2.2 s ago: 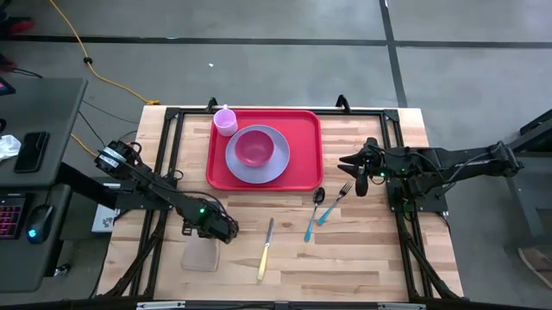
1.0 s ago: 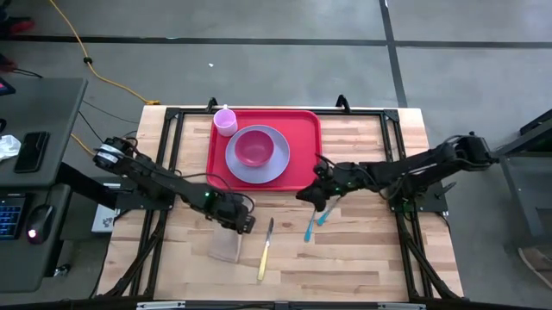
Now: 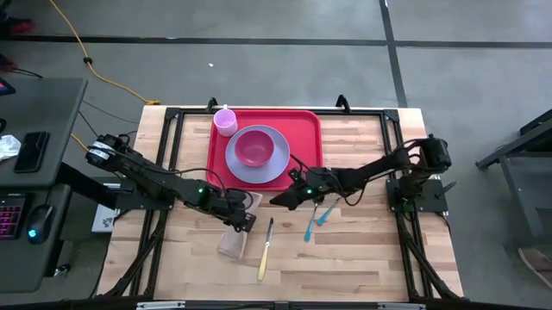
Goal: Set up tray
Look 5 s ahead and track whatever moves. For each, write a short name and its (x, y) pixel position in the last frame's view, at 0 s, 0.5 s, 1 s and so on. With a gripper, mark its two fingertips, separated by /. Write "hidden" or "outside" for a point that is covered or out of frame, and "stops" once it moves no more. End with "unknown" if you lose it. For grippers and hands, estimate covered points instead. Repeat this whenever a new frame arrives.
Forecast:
robot's right gripper: (270, 203)/(273, 201) (266, 197)/(271, 195) (265, 197)/(271, 195) (264, 193)/(270, 191) (263, 193)/(269, 191) (260, 194)/(266, 193) (261, 193)/(267, 192) (260, 193)/(266, 193) (252, 201)/(258, 200) (256, 204)/(260, 203) (259, 207)/(259, 207)

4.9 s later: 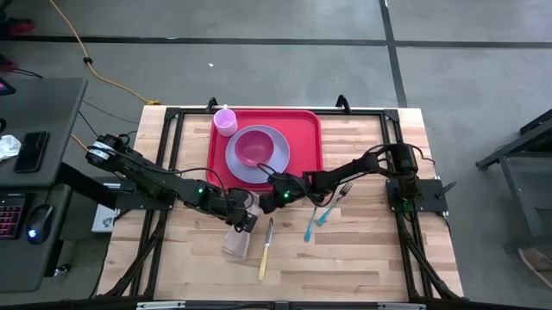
folded pale napkin: (242, 225) (241, 227) (247, 226) (264, 208) (280, 193) (293, 183) (304, 171) (303, 157) stops
robot's left gripper: (250, 222)/(250, 223) (246, 228)/(249, 230) (242, 232)/(247, 235) (235, 228)/(240, 231) (227, 223)/(233, 227) (228, 222)/(233, 225) (221, 218)/(228, 221) (221, 216)/(228, 218) (217, 213)/(224, 215) (211, 208)/(217, 211) (207, 207)/(214, 209)
robot's right gripper: (259, 206)/(259, 206) (259, 207)/(259, 207) (260, 203)/(260, 203) (280, 187)/(280, 187) (293, 173)/(293, 173) (306, 164)/(306, 164) (313, 150)/(313, 150) (308, 138)/(308, 138) (305, 136)/(305, 136) stops

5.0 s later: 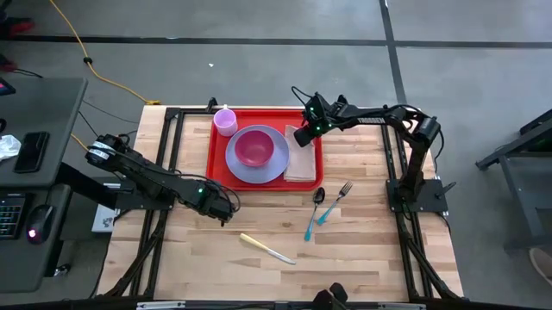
robot's left gripper: (207, 207)/(214, 209) (206, 206)/(213, 209) (206, 207)/(213, 210) (214, 202)/(220, 205) (225, 202)/(231, 206) (230, 207)/(235, 211) (232, 216)/(235, 221) (231, 220)/(234, 226) (229, 220)/(231, 227) stops
robot's right gripper: (301, 135)/(301, 135) (299, 133)/(303, 130) (300, 121)/(304, 117) (312, 137)/(316, 132) (322, 145)/(327, 141) (331, 169)/(335, 165) (328, 176)/(332, 173) (328, 183)/(331, 180) (326, 203)/(329, 201) (323, 209)/(326, 208) (324, 215)/(326, 213)

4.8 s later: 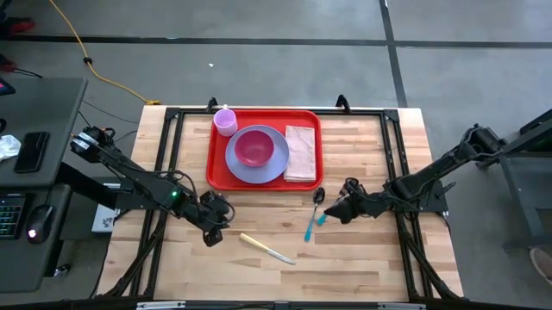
robot's left gripper: (227, 220)/(228, 227) (228, 220)/(229, 227) (227, 221)/(228, 227) (228, 219)/(229, 226) (228, 219)/(228, 226) (228, 218)/(229, 225) (228, 217)/(229, 224) (227, 218)/(228, 225) (222, 215)/(223, 222) (218, 213)/(220, 219) (218, 211)/(220, 217)
robot's right gripper: (323, 213)/(326, 211) (323, 207)/(326, 206) (330, 207)/(334, 206) (336, 212)/(343, 213) (335, 209)/(342, 211) (331, 202)/(338, 204) (331, 200)/(339, 202) stops

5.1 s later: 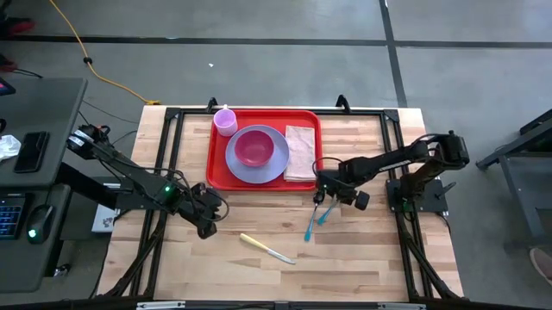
blue-handled fork: (335, 203) (335, 203) (336, 204) (338, 204) (339, 201) (340, 199) (329, 180) (319, 156) (310, 148) (305, 146) (304, 145)
robot's left gripper: (218, 210)/(220, 217) (218, 212)/(220, 218) (218, 212)/(220, 219) (218, 212)/(220, 218) (219, 212)/(221, 218) (221, 211)/(222, 218) (222, 212)/(224, 218) (223, 210)/(225, 216) (223, 209)/(225, 215) (223, 210)/(225, 216) (231, 210)/(232, 217)
robot's right gripper: (334, 198)/(341, 201) (336, 198)/(342, 201) (342, 200)/(343, 200) (343, 200)/(343, 200) (343, 196)/(343, 196) (340, 194)/(341, 194) (329, 175)/(329, 175) (321, 149)/(321, 149) (307, 141)/(307, 141) (304, 139)/(304, 139) (303, 138)/(303, 138)

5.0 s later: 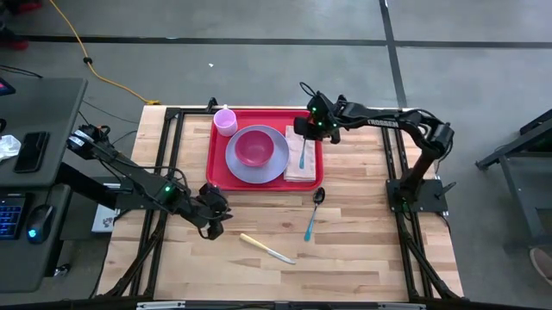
robot's right gripper: (303, 138)/(303, 138) (300, 144)/(300, 144) (301, 145)/(301, 145) (300, 149)/(300, 149) (299, 147)/(299, 147) (299, 146)/(300, 146) (297, 144)/(299, 144) (297, 144)/(299, 145) (305, 142)/(307, 142) (316, 167)/(317, 167) (315, 182)/(316, 182)

